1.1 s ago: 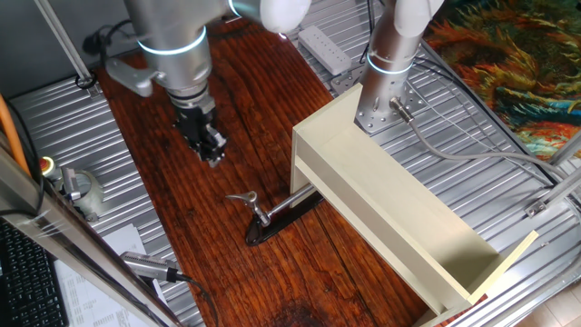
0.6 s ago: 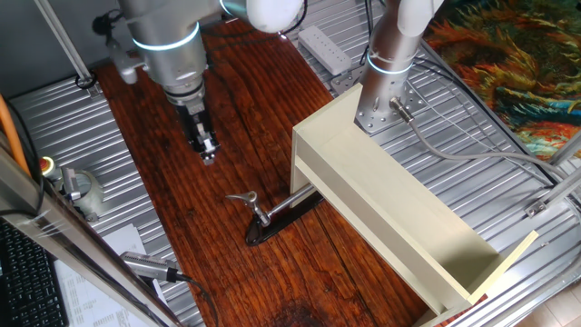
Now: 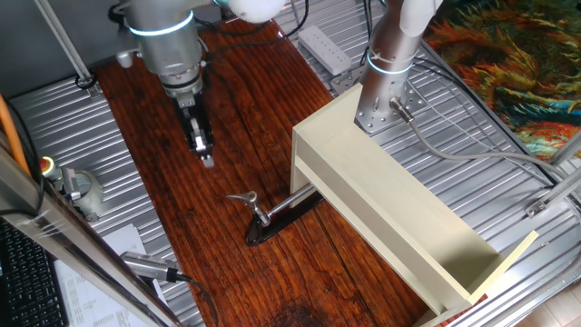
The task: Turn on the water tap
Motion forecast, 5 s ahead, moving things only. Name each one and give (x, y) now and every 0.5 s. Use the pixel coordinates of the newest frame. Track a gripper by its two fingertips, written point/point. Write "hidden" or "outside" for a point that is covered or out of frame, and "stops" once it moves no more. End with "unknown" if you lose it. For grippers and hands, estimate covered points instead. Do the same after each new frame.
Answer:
gripper: (208, 161)/(208, 161) (212, 184)/(211, 180) (215, 191)/(214, 185) (222, 195)/(221, 189) (227, 193)/(226, 187) (226, 195)/(225, 189) (226, 199)/(225, 193) (228, 200)/(227, 194) (227, 199)/(227, 197) stops

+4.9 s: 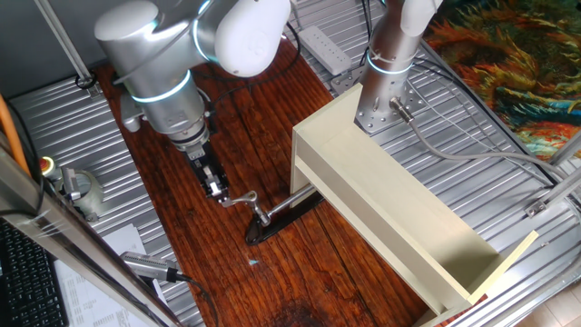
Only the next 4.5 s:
gripper: (227, 202)/(227, 200) (228, 204)/(228, 203) (228, 205)/(228, 204) (229, 206)/(228, 204) (229, 207)/(228, 206) (229, 207)/(228, 207) (229, 208)/(228, 207) (226, 205)/(224, 203) (214, 188)/(211, 183) (208, 155)/(208, 154)

